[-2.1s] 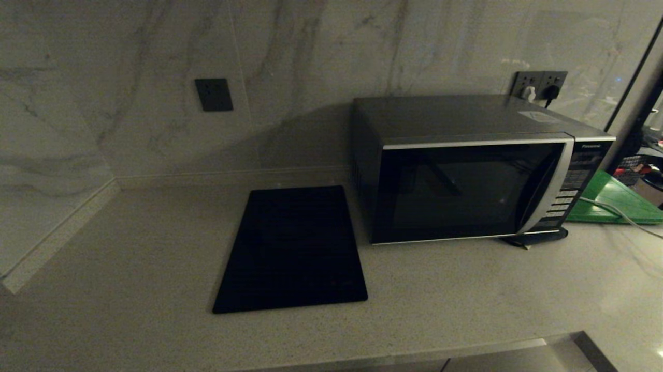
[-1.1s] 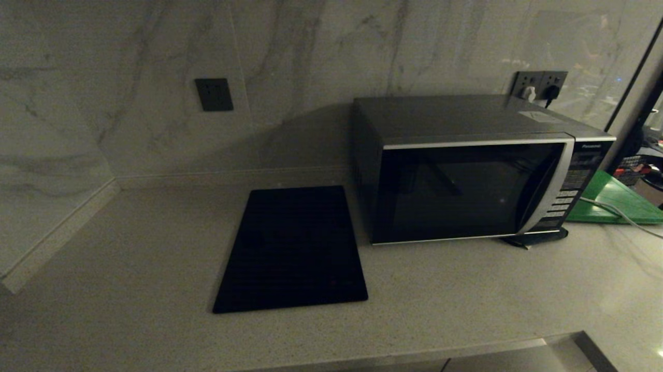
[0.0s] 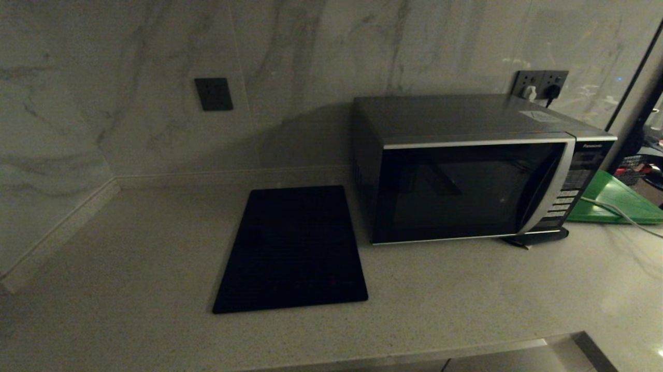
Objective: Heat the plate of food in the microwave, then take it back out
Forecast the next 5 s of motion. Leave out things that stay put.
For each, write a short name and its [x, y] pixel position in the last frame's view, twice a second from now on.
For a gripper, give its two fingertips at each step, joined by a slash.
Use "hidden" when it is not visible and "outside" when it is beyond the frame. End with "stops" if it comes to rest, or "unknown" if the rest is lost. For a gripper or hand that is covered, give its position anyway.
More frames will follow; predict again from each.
robot's right gripper: outside outside outside [662, 136]/outside [657, 142]/[659, 142] [635, 143]/[637, 144] [619, 173]/[621, 173] [604, 180]/[606, 180] [640, 207]/[642, 207] [659, 212]/[661, 212] [659, 201]/[661, 201]

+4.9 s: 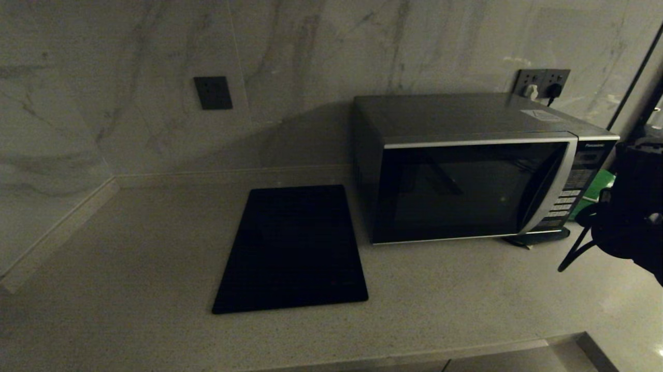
robot's right gripper: [660, 201]/[662, 201] [656, 202]/[658, 202] [640, 208]/[645, 209] [605, 205]/[654, 211] [568, 193]/[624, 206] [555, 204]/[612, 216] [550, 202]/[609, 215] [545, 201]/[603, 213] [535, 198]/[591, 210] [532, 198]/[587, 209] [537, 197]/[593, 208]

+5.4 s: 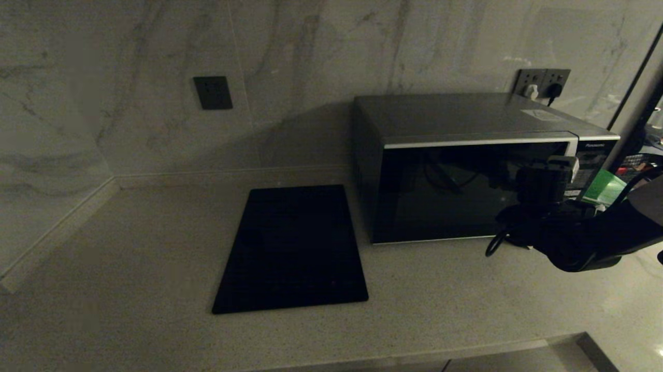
black microwave door with silver handle: [466, 191] [466, 191] [470, 192] [477, 194] [480, 196] [480, 197] [479, 197] stops
robot's right gripper: [545, 199]/[601, 210] [551, 201]/[598, 210] [561, 203]/[587, 208] [571, 207]/[588, 211] [579, 211]/[589, 213] [562, 209]/[571, 211] [560, 211]/[570, 213] [549, 205]/[587, 213] [548, 199]/[603, 209] [579, 147]/[655, 145] [635, 96]/outside

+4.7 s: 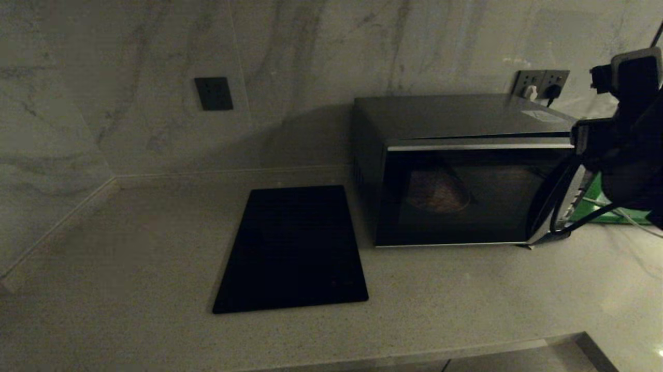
robot's right gripper: [585, 124]/outside [660, 82]/outside outside outside outside outside [651, 116]/[652, 117] [631, 135]/[633, 135] [633, 123]/[634, 123] [593, 127]/[595, 127] [558, 135]/[559, 135]

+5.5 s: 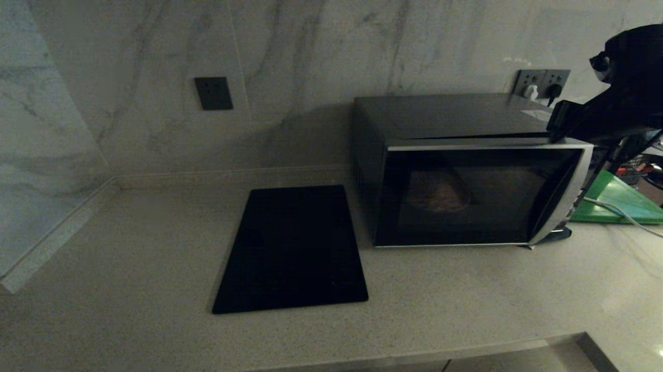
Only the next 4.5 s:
black microwave door with silver handle: [476, 195] [479, 197] [488, 204] [491, 208] [494, 211] [503, 223] [509, 244] [505, 261] [496, 271] [488, 277]
robot's right gripper: [558, 135]/[559, 136] [574, 149]/[575, 149] [580, 132]/[581, 133] [575, 143]/[576, 143] [578, 158]/[580, 158] [579, 178]/[581, 178] [576, 175]/[578, 175] [563, 197]/[565, 197] [549, 206]/[551, 206] [525, 225]/[526, 225]

